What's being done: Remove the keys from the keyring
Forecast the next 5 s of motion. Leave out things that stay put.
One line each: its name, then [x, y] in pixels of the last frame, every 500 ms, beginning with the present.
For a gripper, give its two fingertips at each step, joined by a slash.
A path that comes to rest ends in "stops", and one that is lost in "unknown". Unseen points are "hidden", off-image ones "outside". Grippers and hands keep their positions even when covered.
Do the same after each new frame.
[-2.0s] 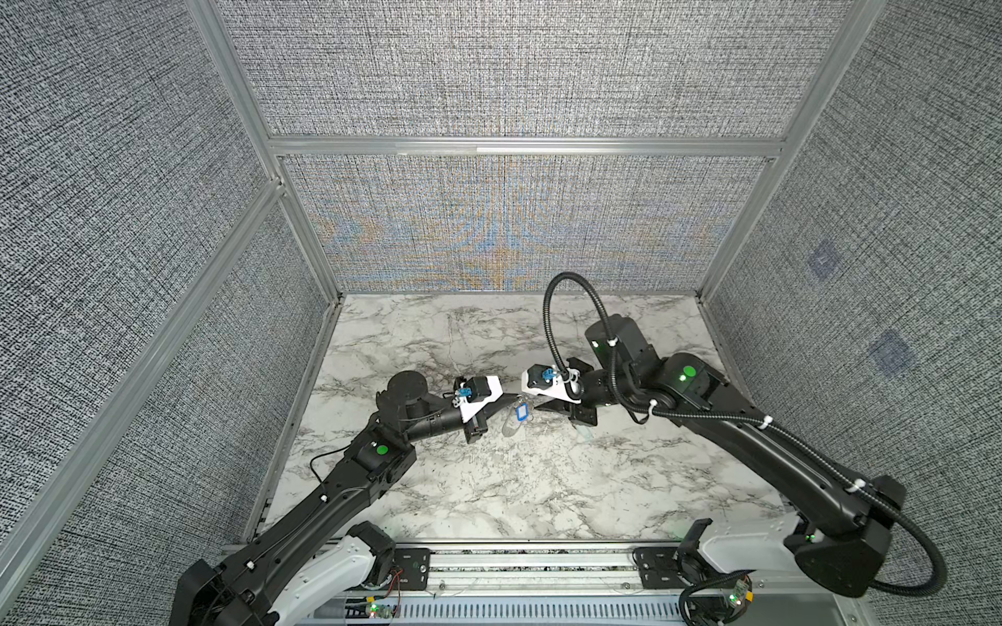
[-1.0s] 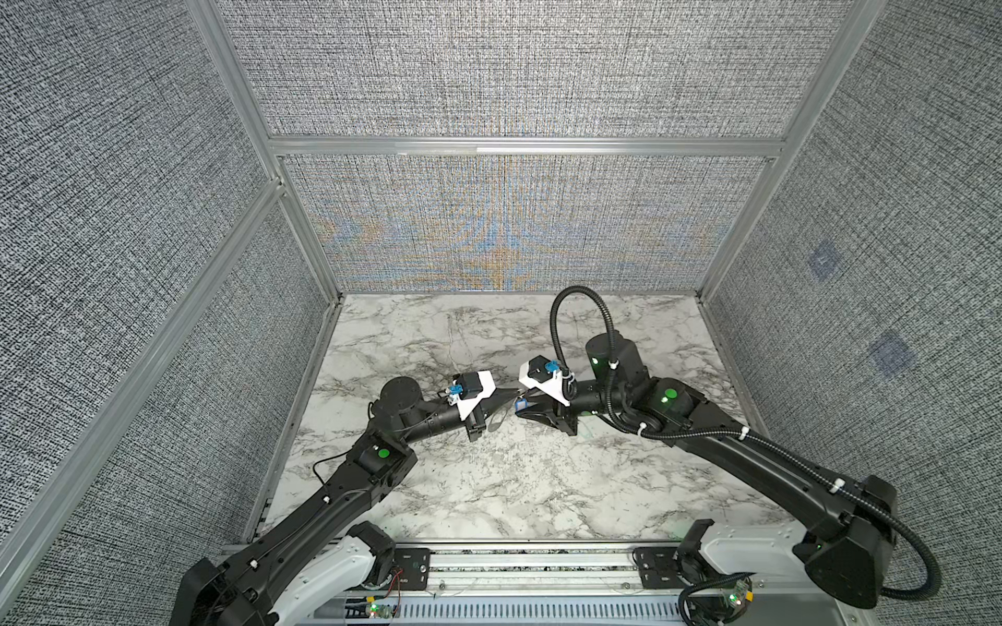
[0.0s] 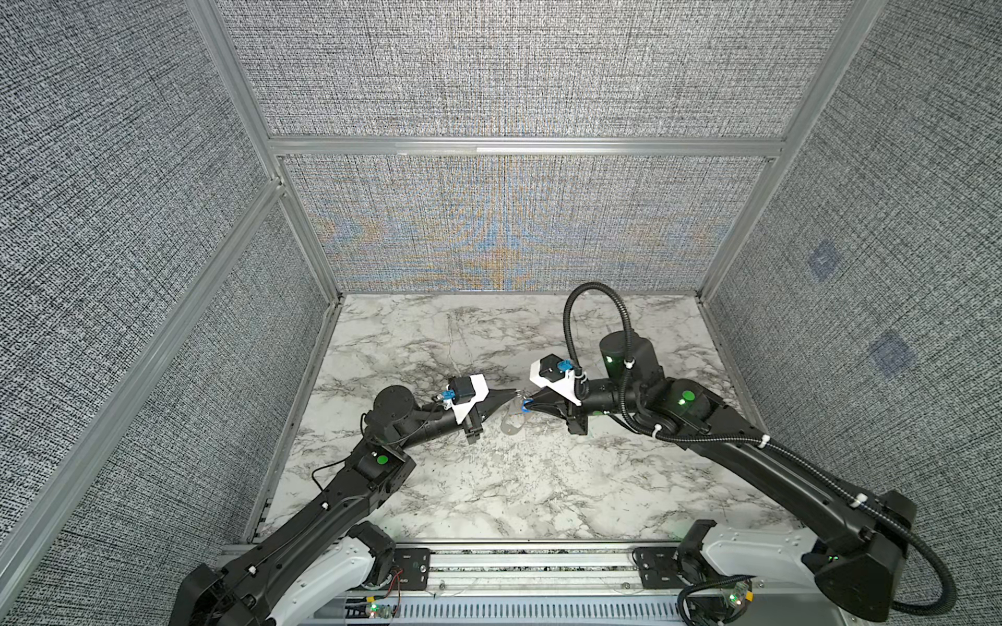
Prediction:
keyring with flat metal fob: [512, 413] [514, 413] [517, 412] [519, 414] [517, 414] [519, 417] [525, 416] [531, 416] [531, 426] stops
robot's left gripper: [515, 391]/[515, 391] [516, 392]/[516, 392] [517, 389]/[517, 389] [520, 391]/[520, 391] [522, 393]/[522, 393] [522, 395]/[522, 395] [517, 385]/[521, 395] [509, 376]/[514, 391] [529, 391]/[531, 406] [537, 394]/[539, 405] [540, 397]/[541, 401]
robot's right gripper: [526, 404]/[526, 404] [533, 398]/[533, 398] [531, 414]/[531, 402] [537, 399]/[538, 390] [532, 399]/[532, 393] [527, 399]/[527, 395] [529, 396]/[529, 395] [537, 398]/[537, 397] [542, 401]/[542, 400] stops

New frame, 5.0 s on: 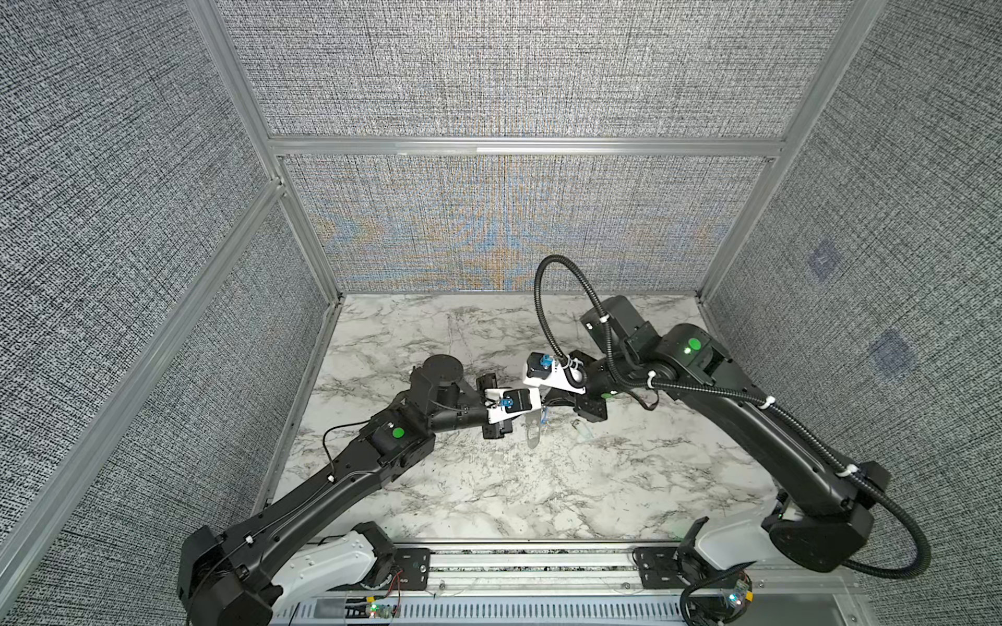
robot's right gripper: [546, 403]/[546, 402] [551, 403]/[551, 397] [563, 410]/[566, 395] [541, 405]/[545, 389] [535, 408]/[537, 397] [533, 411]/[533, 407] [530, 407]/[530, 406] [533, 411]/[533, 410] [549, 405]/[549, 404] [549, 404]/[549, 403] [540, 408]/[540, 407]

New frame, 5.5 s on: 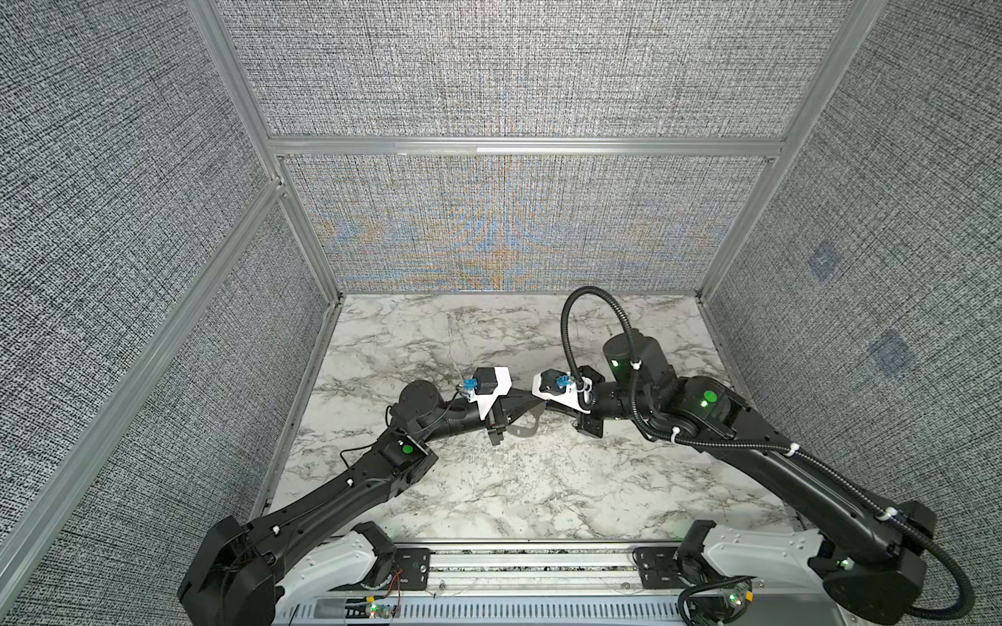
keyring with flat metal fob: [526, 416] [551, 418] [546, 418] [546, 416] [534, 424] [535, 424] [548, 421] [551, 418] [551, 418] [549, 418] [557, 417]
robot's right gripper: [542, 403]/[543, 402] [550, 397]/[551, 396] [556, 388]/[556, 387] [562, 383]/[562, 382] [560, 387]/[561, 386] [560, 391]/[560, 390] [564, 385]/[564, 384] [570, 380]/[570, 379] stops

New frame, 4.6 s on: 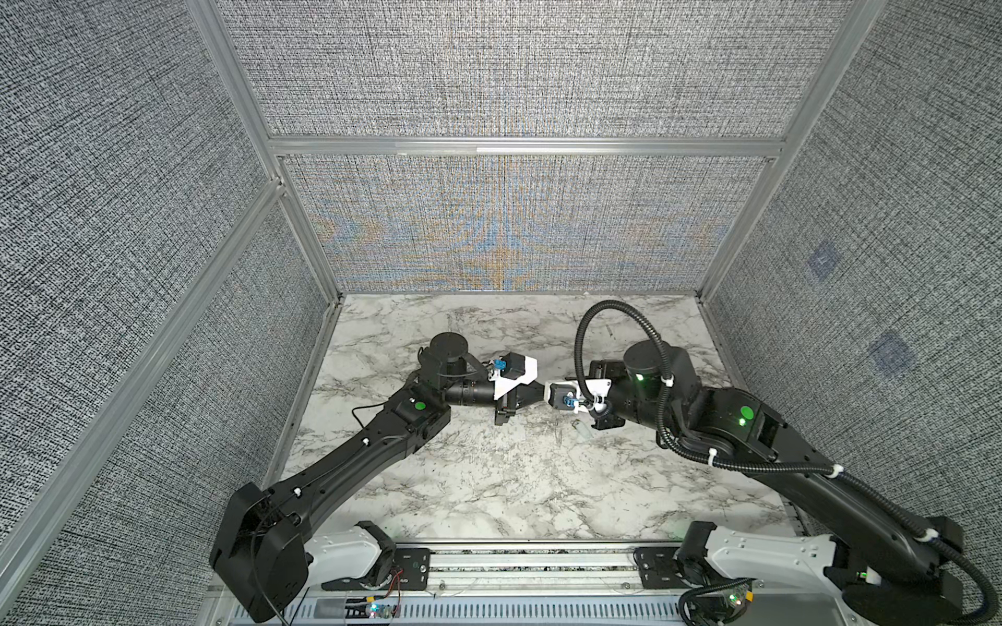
keyring with flat metal fob: [548, 418] [559, 417] [566, 416] [570, 415] [569, 418] [567, 422] [569, 421] stops
robot's left gripper: [556, 396]/[556, 396] [535, 380]/[540, 404] [532, 386]/[539, 409] [545, 394]/[551, 411] [559, 392]/[567, 407] [559, 387]/[568, 401] [563, 388]/[572, 401] [566, 386]/[573, 395] [567, 384]/[575, 394] [569, 383]/[575, 390] [571, 387]/[571, 387]
robot's right gripper: [568, 378]/[568, 377] [569, 375]/[569, 375] [574, 379]/[574, 379] [578, 385]/[579, 385] stops

